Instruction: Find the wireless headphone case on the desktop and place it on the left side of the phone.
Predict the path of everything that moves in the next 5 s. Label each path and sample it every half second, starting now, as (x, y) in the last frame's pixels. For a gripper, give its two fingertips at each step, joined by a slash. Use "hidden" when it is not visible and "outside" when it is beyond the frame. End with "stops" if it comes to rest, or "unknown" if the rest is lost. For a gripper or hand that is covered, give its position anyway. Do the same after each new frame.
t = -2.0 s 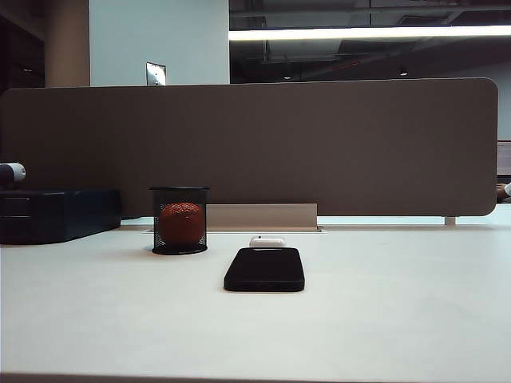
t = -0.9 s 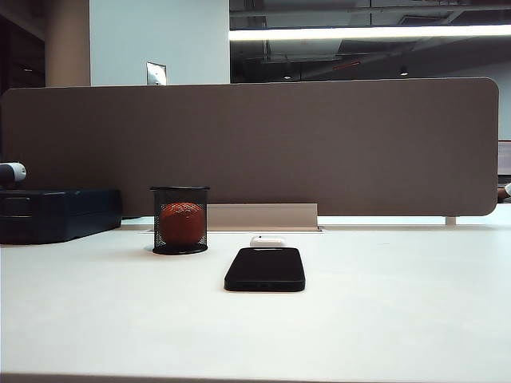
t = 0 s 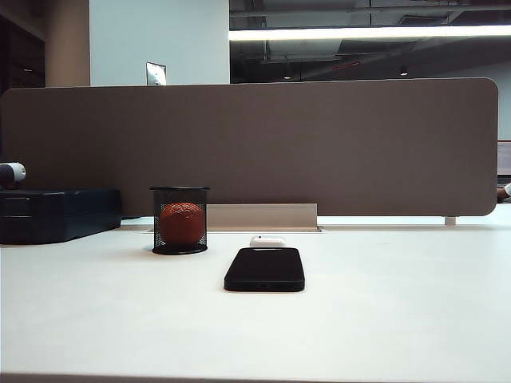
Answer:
robot's right gripper: outside outside outside (394, 38)/(394, 38) (356, 69)/(356, 69) (325, 136)/(332, 141) (289, 154)/(308, 163) (257, 204)/(284, 207) (259, 224)/(286, 220) (258, 240)/(284, 234) (255, 246)/(281, 239)

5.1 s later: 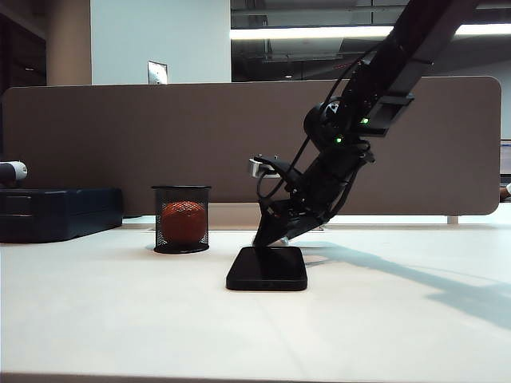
white wireless headphone case: (270, 243) (273, 242) (275, 241) (272, 215) (272, 202) (245, 202) (238, 204) (231, 202) (211, 196) (198, 209) (199, 233)
robot's right gripper: (254, 246)/(280, 240) (260, 247)/(273, 244) (261, 245)/(273, 243) (259, 218)/(270, 217) (257, 203)/(271, 206) (230, 202)/(245, 207) (221, 204)/(237, 210) (211, 198)/(227, 205) (196, 184)/(213, 192) (179, 213)/(198, 222) (176, 228)/(196, 232)

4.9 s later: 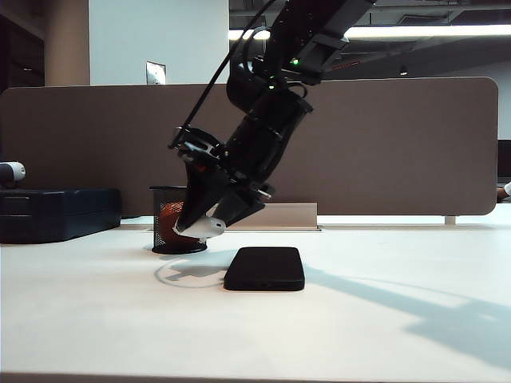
white wireless headphone case: (200, 227) (194, 254) (198, 256) (199, 256) (203, 257) (203, 263) stops
robot's right gripper: (180, 228)/(200, 234) (175, 257)/(196, 257) (180, 264)/(201, 263) (180, 264)/(201, 263) (183, 263)/(209, 263) (178, 260)/(215, 261) (234, 171)/(248, 172) (309, 84)/(310, 84) outside outside outside

